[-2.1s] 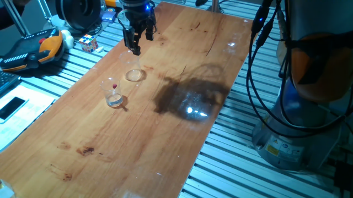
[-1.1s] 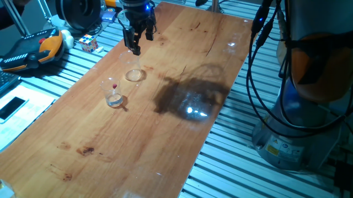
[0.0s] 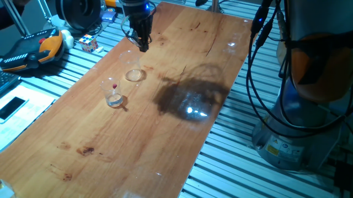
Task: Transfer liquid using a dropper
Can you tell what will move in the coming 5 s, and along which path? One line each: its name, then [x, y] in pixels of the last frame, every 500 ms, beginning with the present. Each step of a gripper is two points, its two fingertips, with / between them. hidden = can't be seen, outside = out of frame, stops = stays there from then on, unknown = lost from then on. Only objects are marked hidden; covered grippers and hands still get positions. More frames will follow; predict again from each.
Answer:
gripper: [143, 50]/[145, 48] [144, 49]/[144, 49] [143, 51]/[143, 51] [137, 60]/[137, 60] [130, 67]/[131, 66] [126, 72]/[126, 72] [124, 76]/[124, 76] [120, 79]/[120, 79] stops

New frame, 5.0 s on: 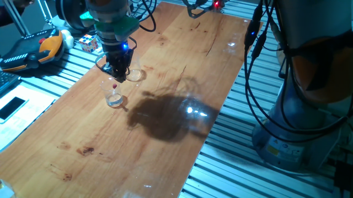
gripper: [120, 79]/[120, 79] [119, 80]/[119, 80] [112, 83]/[118, 79] [111, 86]/[117, 81] stops

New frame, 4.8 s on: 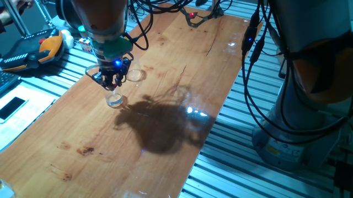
gripper: [111, 87]/[116, 84] [111, 87]/[116, 84] [112, 87]/[116, 84] [114, 85]/[114, 85] [114, 84]/[114, 84] stops

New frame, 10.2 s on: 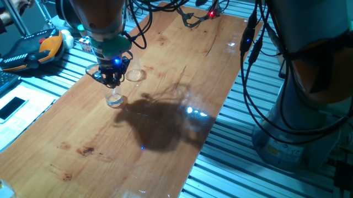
dropper with red bulb: [115, 90] [114, 88] [114, 87] [114, 86] [114, 86] [114, 81] [116, 74] [117, 67] [120, 65] [122, 62] [122, 59]
gripper: [113, 85]/[115, 83] [113, 83]/[115, 82] [113, 82]/[114, 81] [113, 81]/[114, 81] [113, 81]/[114, 81] [111, 76]/[112, 75] [112, 67]/[113, 66] [117, 60]/[118, 59] [121, 59]/[122, 58] stops

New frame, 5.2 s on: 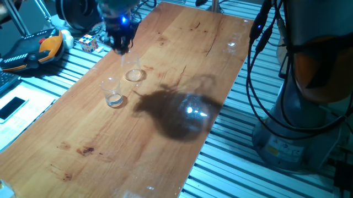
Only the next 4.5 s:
dropper with red bulb: [122, 57] [128, 47] [131, 48] [132, 53] [132, 57] [132, 61] stops
gripper: [122, 52]/[123, 51] [129, 41]/[130, 40] [131, 42]/[133, 42] [131, 48]/[132, 47] [131, 53]/[133, 52] [132, 54]/[133, 54] [132, 56]/[133, 55] stops

